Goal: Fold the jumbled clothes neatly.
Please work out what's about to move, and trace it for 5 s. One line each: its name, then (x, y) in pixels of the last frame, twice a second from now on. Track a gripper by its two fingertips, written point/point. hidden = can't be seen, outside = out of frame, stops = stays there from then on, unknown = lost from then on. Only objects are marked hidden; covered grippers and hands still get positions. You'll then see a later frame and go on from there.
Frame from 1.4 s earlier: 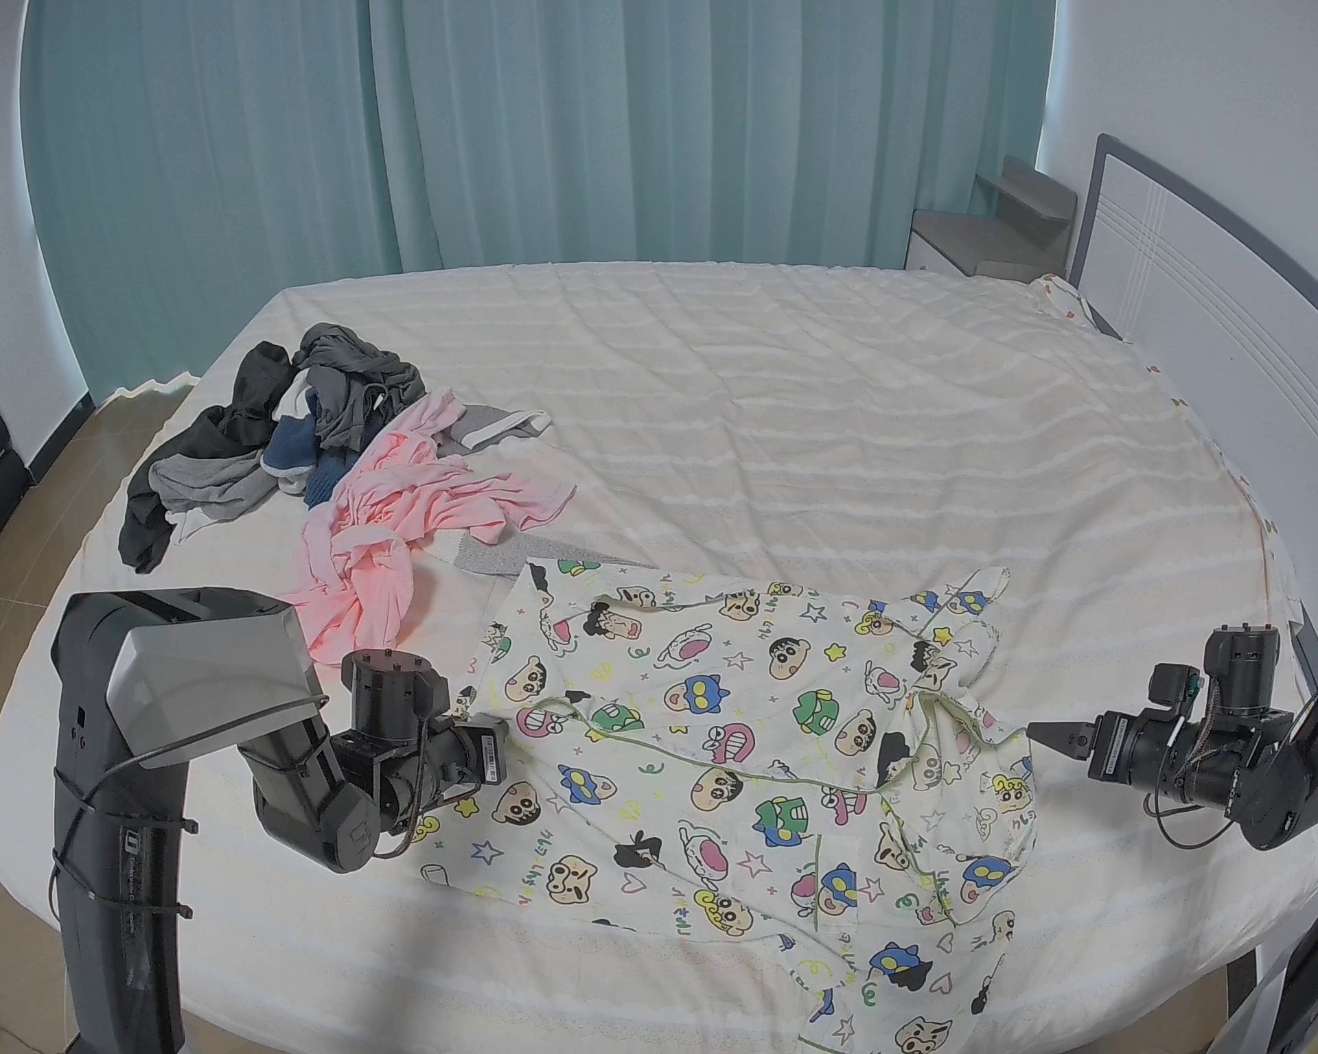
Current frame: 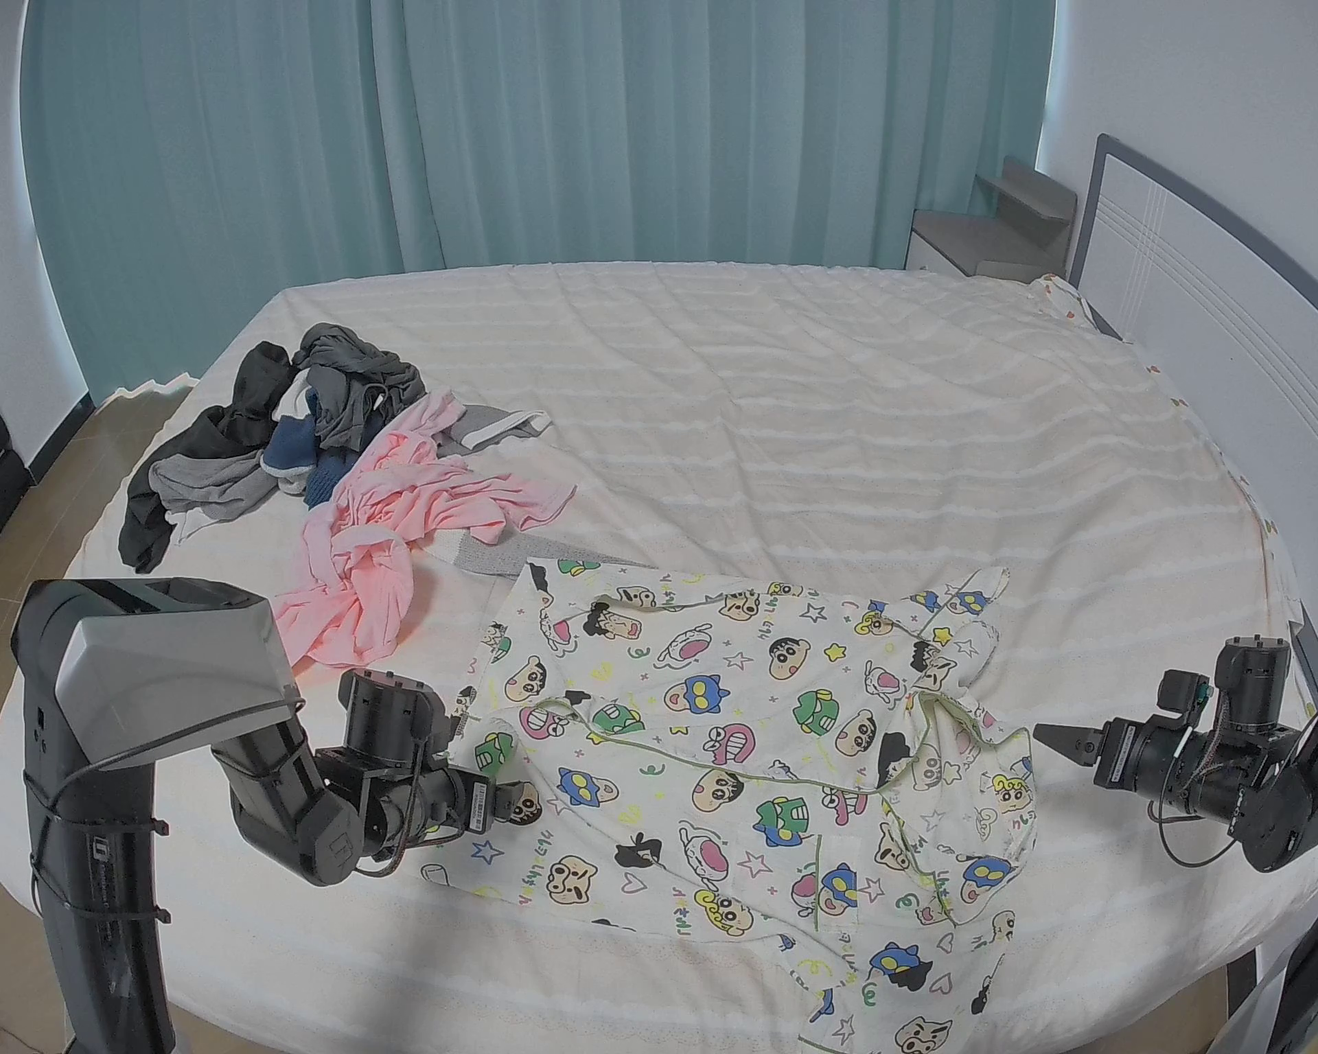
white cartoon-print pajama shirt: (754, 774) (754, 774) (754, 774) (754, 774) (754, 774) (754, 774) (754, 774) (754, 774) (748, 778) (742, 787) (737, 796)
robot's left gripper: (424, 759)/(514, 781) (373, 695)/(462, 707) (315, 657)/(403, 665) (353, 810)/(444, 791) (397, 879)/(480, 846) (396, 908)/(481, 880) (406, 881)/(487, 852) (434, 866)/(454, 859) (416, 894)/(420, 893) (413, 952)/(417, 952) (393, 960)/(397, 960)
robot's right gripper: (1040, 717)/(1099, 727) (1039, 721)/(1098, 731) (1039, 722)/(1098, 732) (1042, 729)/(1101, 739) (1045, 736)/(1103, 745) (1046, 736)/(1104, 744) (1047, 735)/(1105, 742) (1048, 736)/(1106, 744) (1066, 730)/(1121, 744) (1051, 742)/(1103, 760) (1024, 749)/(1073, 775)

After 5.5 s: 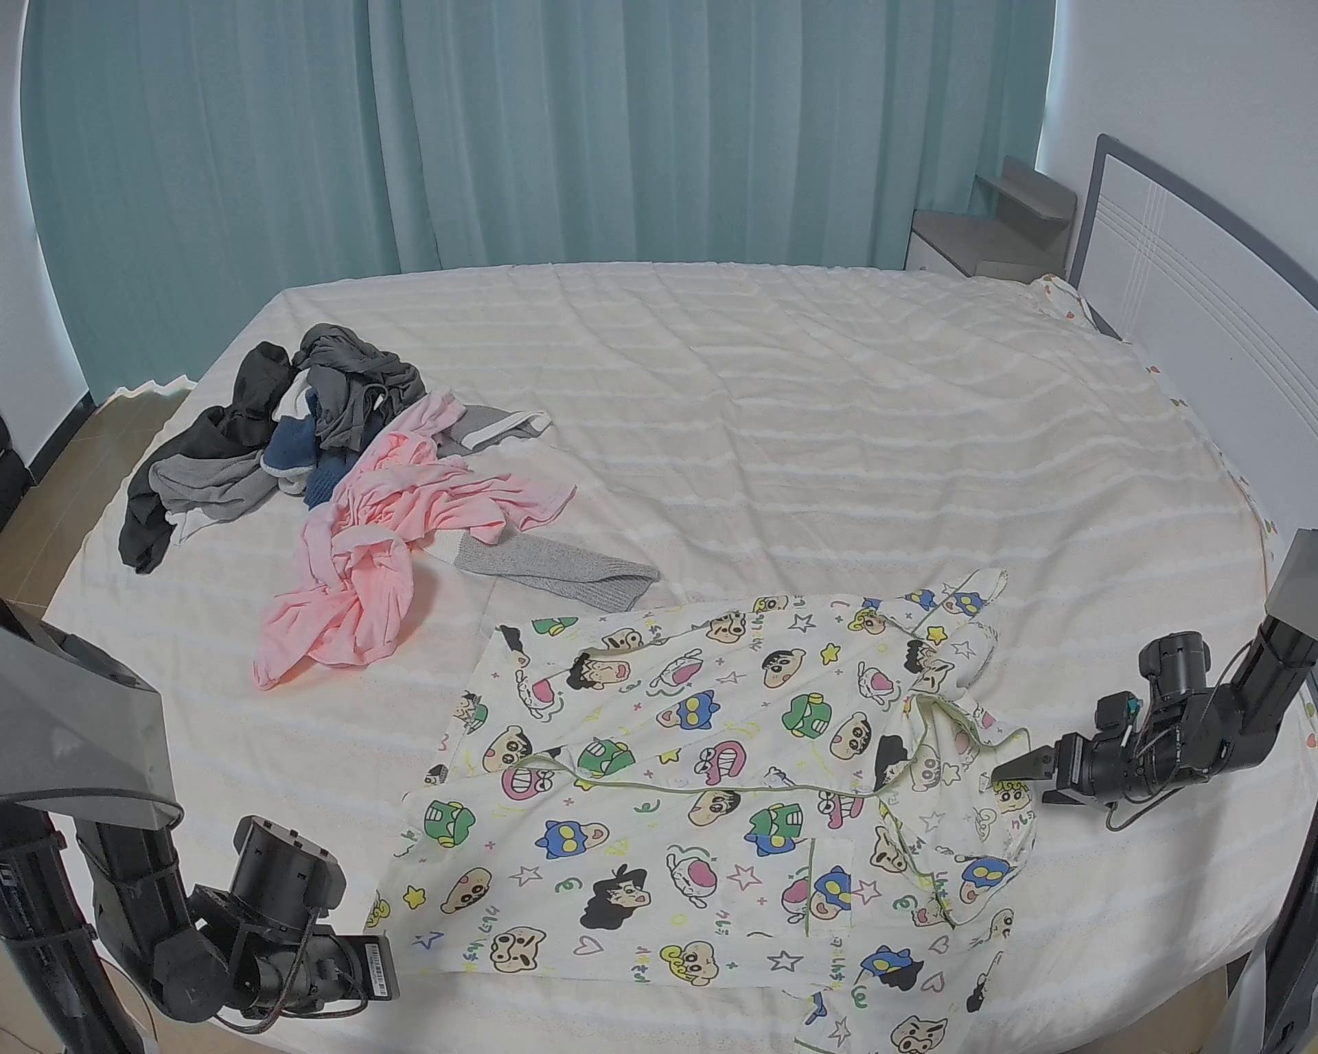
white cartoon-print pajama shirt: (729, 805) (729, 806) (730, 810) (733, 816) (740, 820) stops
robot's left gripper: (374, 964)/(378, 964) (372, 962)/(376, 962) (367, 977)/(371, 978) (364, 985)/(368, 985) (363, 984)/(368, 985) (363, 985)/(368, 986) (363, 987)/(373, 989) (320, 952)/(419, 969) (347, 748)/(450, 744) (440, 651)/(540, 657) (462, 671)/(560, 672)
robot's right gripper: (994, 765)/(1044, 786) (998, 787)/(1010, 791) (1032, 775)/(1034, 776) (1061, 778)/(1064, 779) (1086, 785)/(1088, 785) (1094, 793)/(1097, 793) (1088, 794)/(1110, 793) (1073, 793)/(1131, 792) (1085, 748)/(1145, 751) (1091, 748)/(1153, 744) (1085, 759)/(1149, 752)

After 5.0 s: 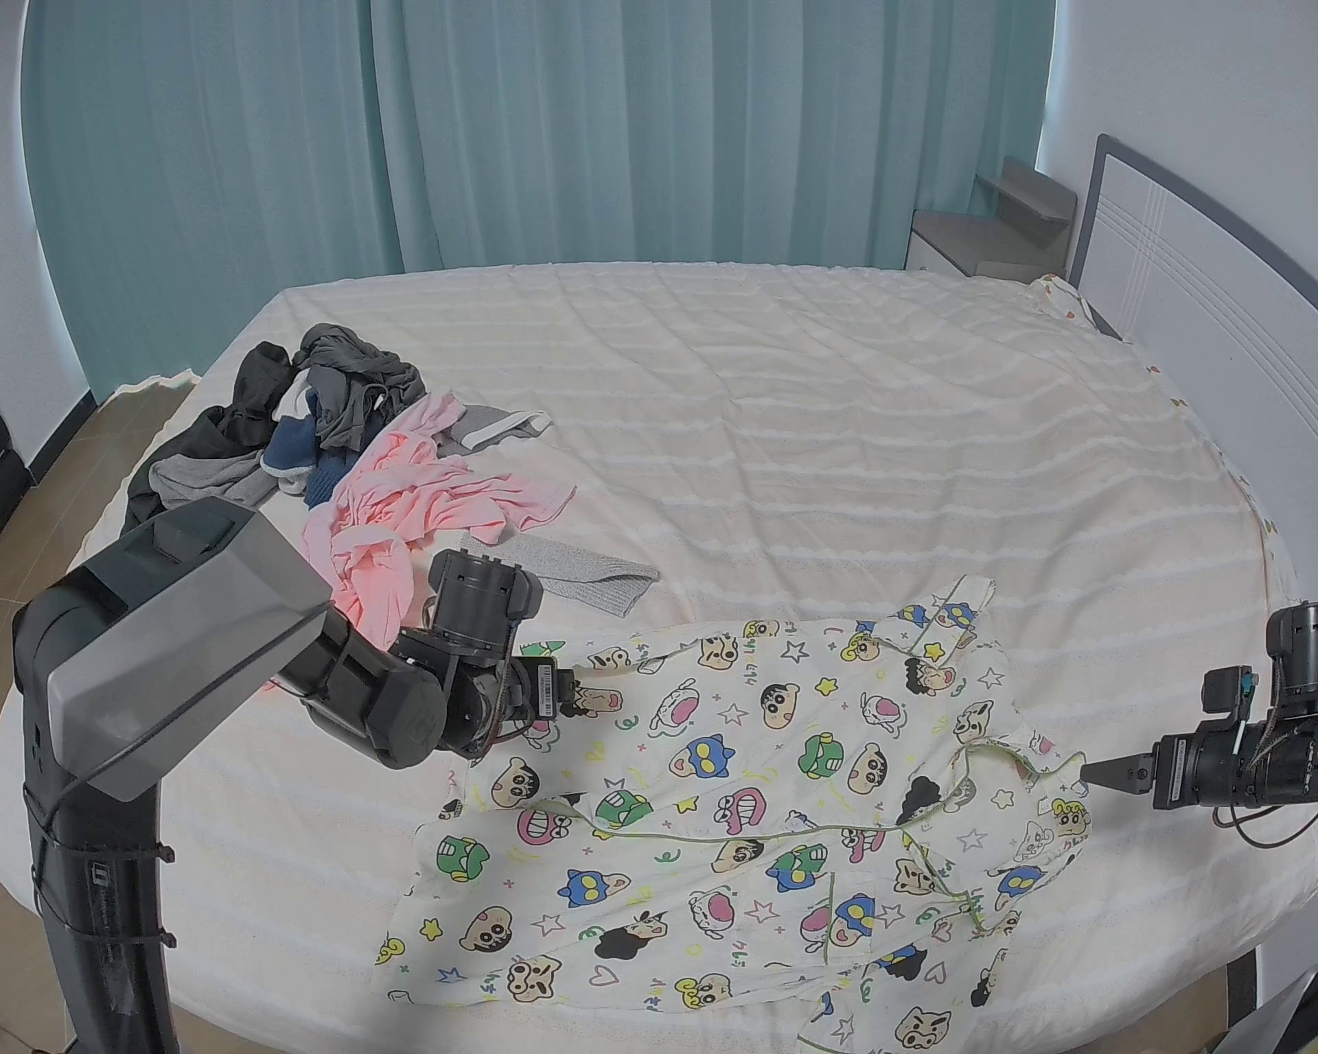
white cartoon-print pajama shirt: (743, 823) (743, 842) stops
robot's left gripper: (462, 671)/(560, 672) (470, 672)/(568, 674) (476, 697)/(571, 721) (471, 665)/(561, 695) (465, 669)/(552, 704) (415, 566)/(502, 588) (403, 592)/(492, 609) (393, 683)/(494, 681) (390, 760)/(488, 734) (391, 785)/(482, 753) (391, 814)/(482, 786)
robot's right gripper: (1085, 759)/(1149, 752) (1080, 762)/(1143, 754) (1072, 772)/(1136, 764) (1072, 774)/(1136, 766) (1072, 774)/(1136, 766) (1071, 775)/(1134, 767) (1072, 769)/(1134, 762) (1027, 632)/(1081, 673) (893, 621)/(960, 663) (865, 591)/(920, 656) (871, 598)/(922, 668)

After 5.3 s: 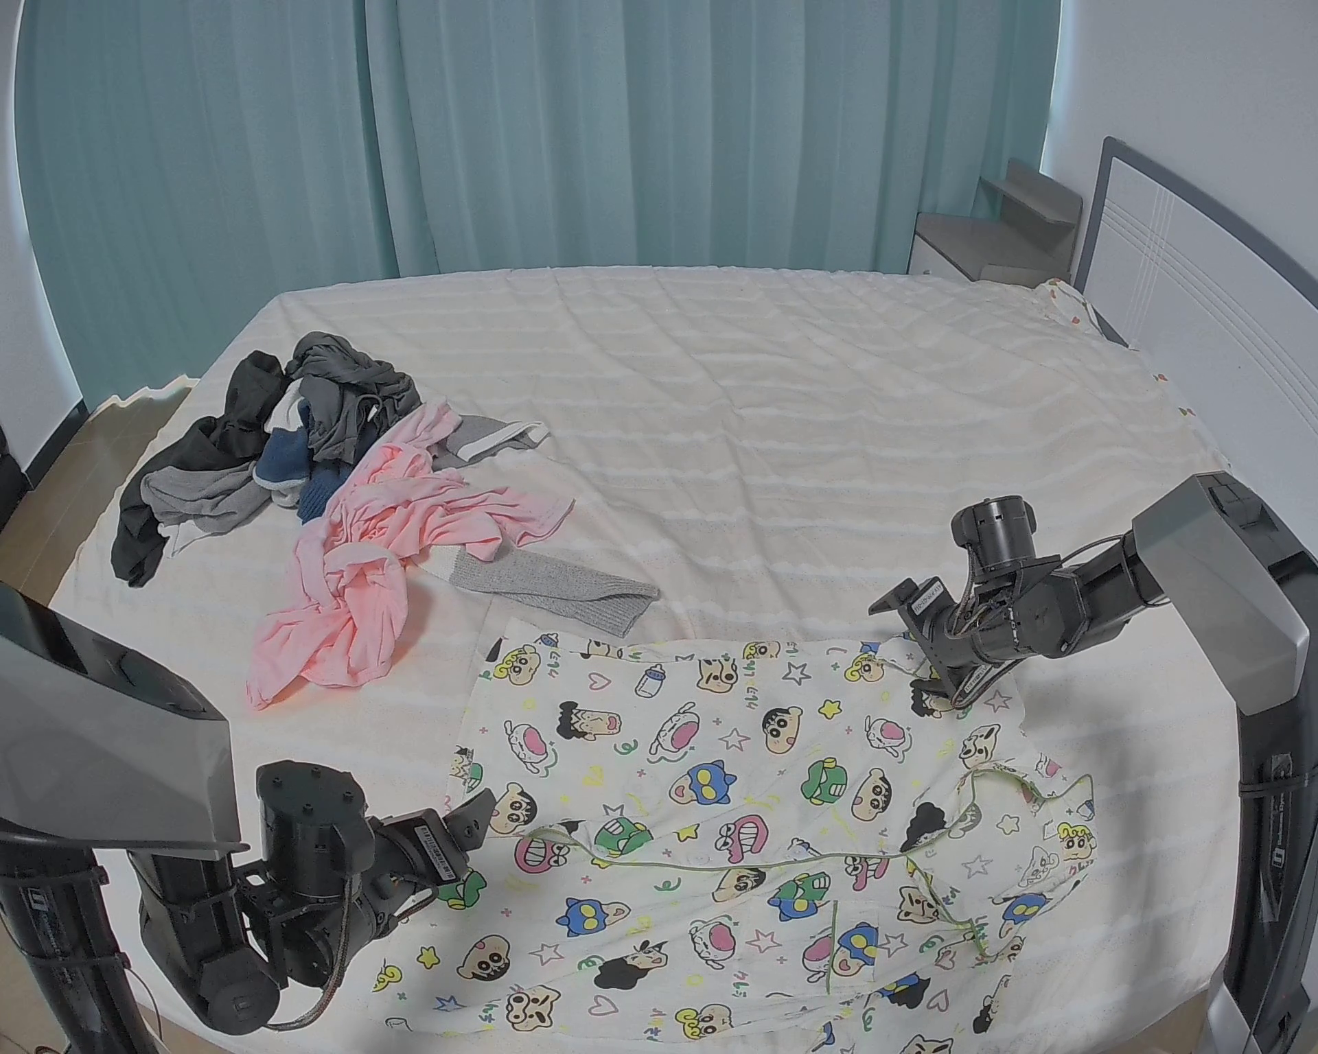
robot's left gripper: (391, 820)/(482, 793) (391, 822)/(482, 795) (391, 820)/(481, 793) (391, 821)/(481, 794) (390, 820)/(480, 793) (395, 827)/(484, 798) (399, 840)/(488, 813) (400, 848)/(490, 822) stops
robot's right gripper: (874, 600)/(920, 672) (902, 560)/(944, 632) (883, 485)/(923, 558) (884, 525)/(934, 590) (962, 596)/(1024, 647) (1105, 676)/(1162, 699) (1074, 703)/(1130, 681) (1001, 688)/(1050, 688) (972, 710)/(1020, 712) (984, 697)/(986, 697) (987, 638)/(989, 638)

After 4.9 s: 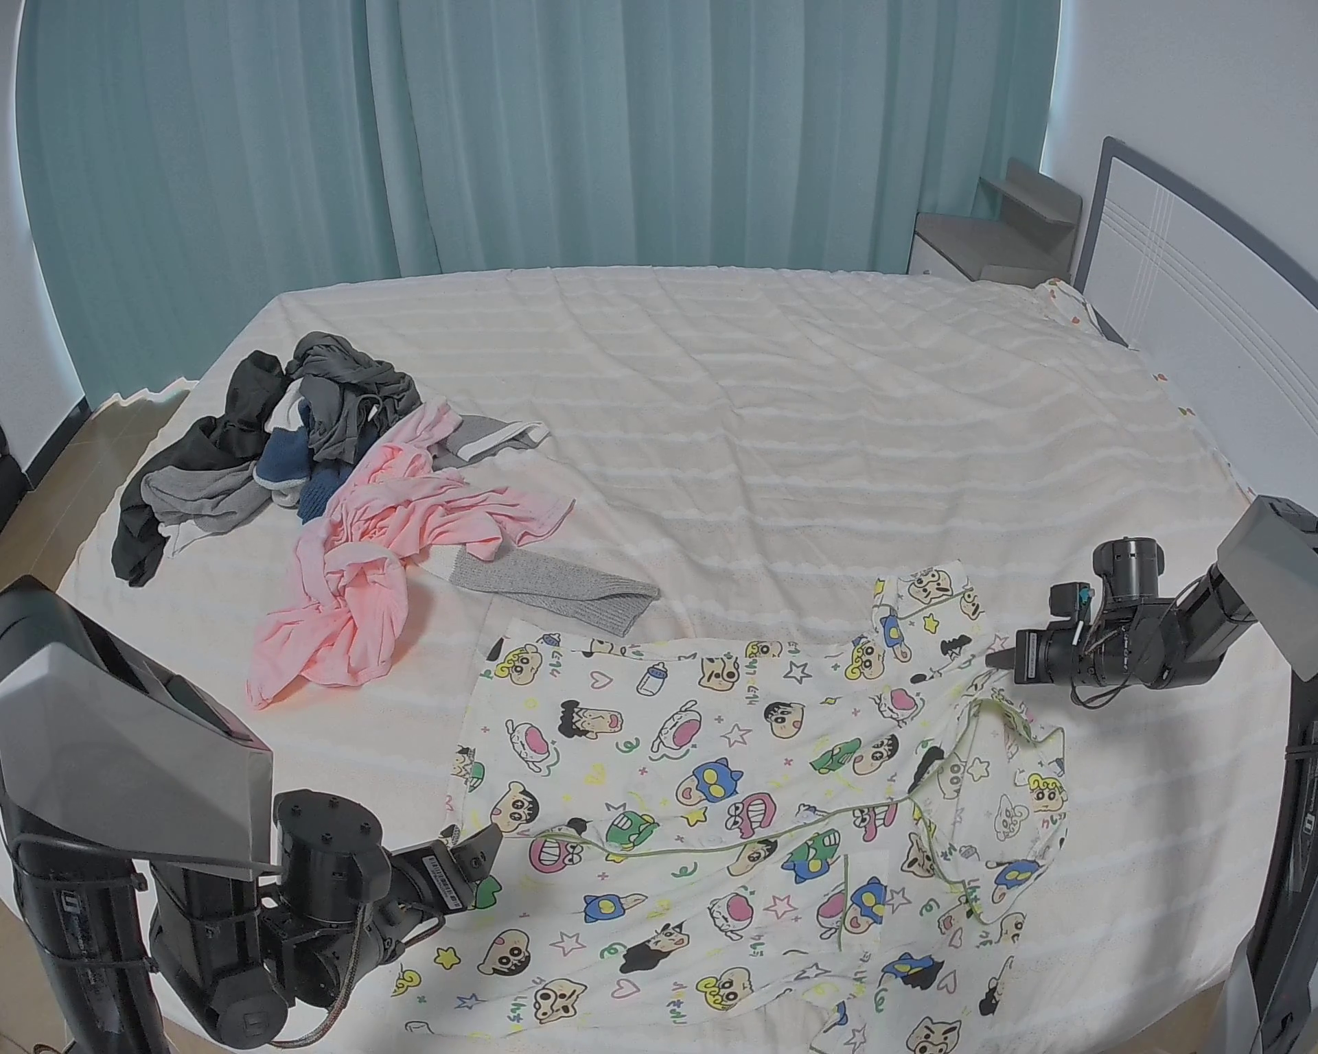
white cartoon-print pajama shirt: (750, 828) (752, 825) (752, 825) (752, 803) (748, 731) (745, 714) stops
robot's left gripper: (400, 854)/(490, 828) (401, 856)/(491, 830) (430, 868)/(514, 841) (435, 866)/(518, 837) (429, 888)/(513, 858) (440, 893)/(517, 851) (442, 879)/(514, 832) stops
robot's right gripper: (989, 649)/(991, 649) (965, 653)/(1000, 651) (1005, 648)/(1059, 656) (1076, 714)/(1126, 721) (1071, 795)/(1120, 789) (1017, 813)/(1066, 811) (997, 751)/(1045, 768) (944, 697)/(992, 707) (947, 814)/(999, 814) (928, 852)/(985, 844) (904, 878)/(962, 864)

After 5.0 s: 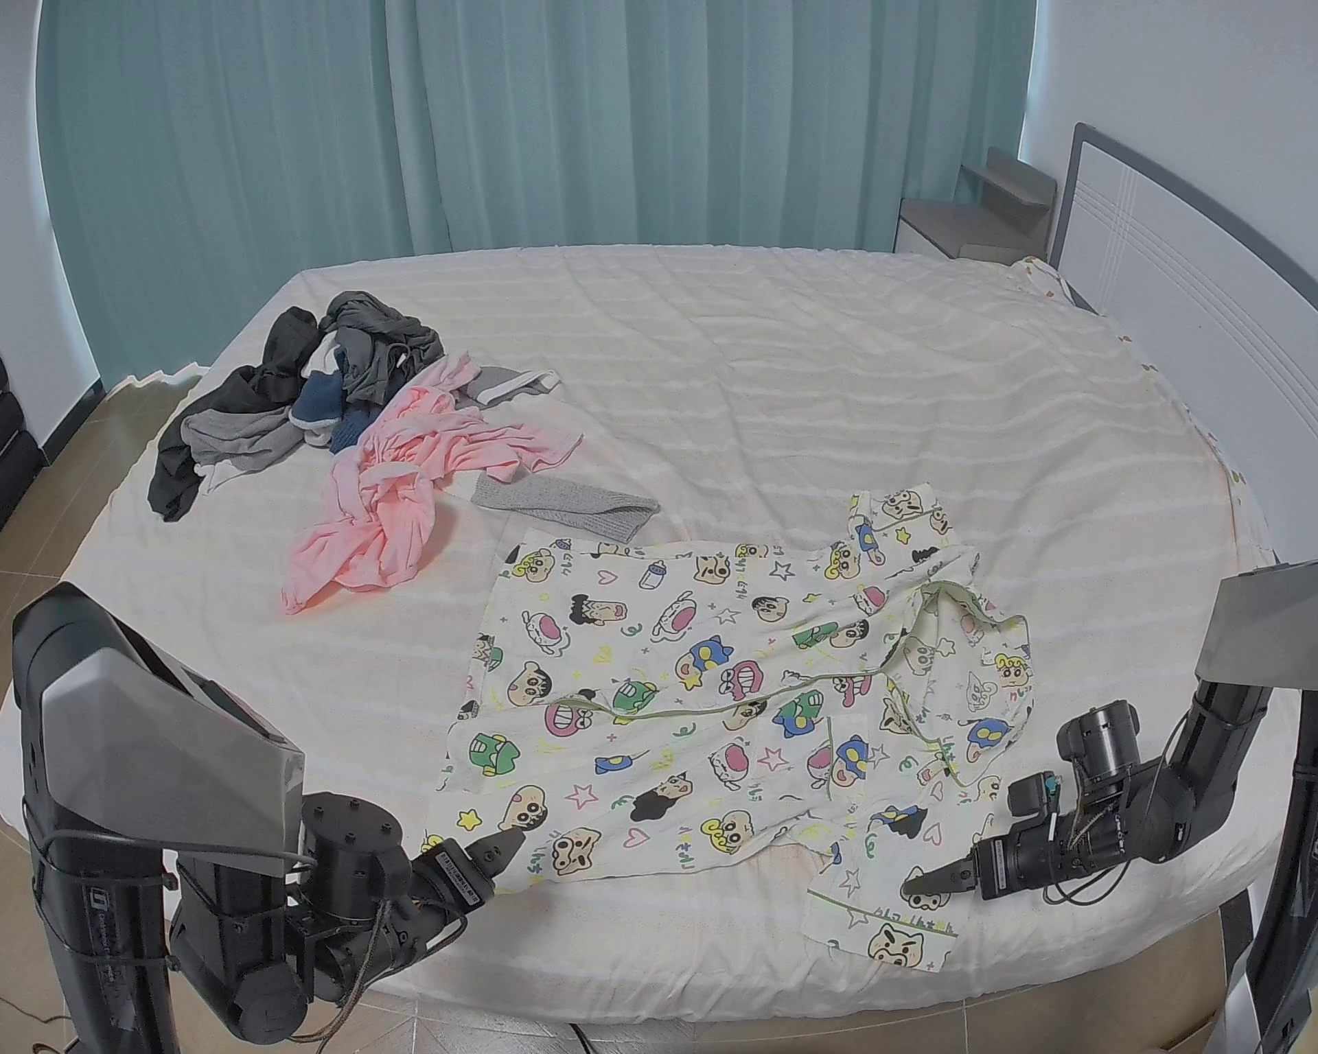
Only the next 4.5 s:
robot's left gripper: (441, 880)/(514, 833) (439, 880)/(512, 834) (437, 885)/(514, 842) (453, 903)/(535, 867) (424, 929)/(512, 900) (437, 898)/(523, 862) (459, 890)/(512, 868) (462, 892)/(466, 891) (433, 900)/(445, 896) (400, 891)/(488, 869)
robot's right gripper: (904, 878)/(962, 864) (915, 870)/(938, 865) (952, 869)/(955, 868) (977, 886)/(979, 885) (983, 891)/(986, 890) stops

